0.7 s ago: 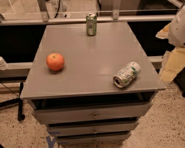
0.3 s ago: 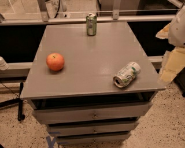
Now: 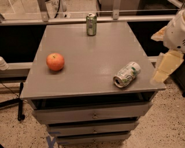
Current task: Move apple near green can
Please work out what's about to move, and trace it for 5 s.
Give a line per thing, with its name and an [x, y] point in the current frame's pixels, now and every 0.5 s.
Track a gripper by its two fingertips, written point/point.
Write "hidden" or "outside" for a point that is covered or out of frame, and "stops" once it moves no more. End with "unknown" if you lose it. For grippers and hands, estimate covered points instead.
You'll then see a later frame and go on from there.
red apple: [55, 62] [55, 62] [55, 62] [55, 62] [55, 62] [55, 62] [55, 62] [56, 61] [58, 57] [65, 52] [79, 41]
robot gripper: [153, 83]/[151, 38] [122, 83]/[126, 42] [102, 83]/[109, 44] [88, 82]/[96, 45] [72, 79]/[83, 45] [59, 75]/[73, 44] [51, 73]/[66, 45] [50, 69]/[62, 48] [53, 64]/[60, 50] [60, 59]/[67, 45] [74, 49]/[82, 34]

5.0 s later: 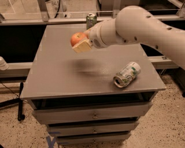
red apple: [79, 41] [83, 41] [91, 39] [99, 36] [101, 31] [98, 28] [99, 29] [99, 31] stops
robot gripper: [74, 49]/[82, 34] [77, 49]/[85, 34] [85, 46]/[93, 32] [93, 42]/[101, 30] [97, 37]/[103, 25] [94, 34]/[101, 22] [94, 34]/[101, 23] [94, 36]/[101, 25] [94, 36]/[101, 26] [94, 37]/[103, 25] [91, 41]/[107, 23]

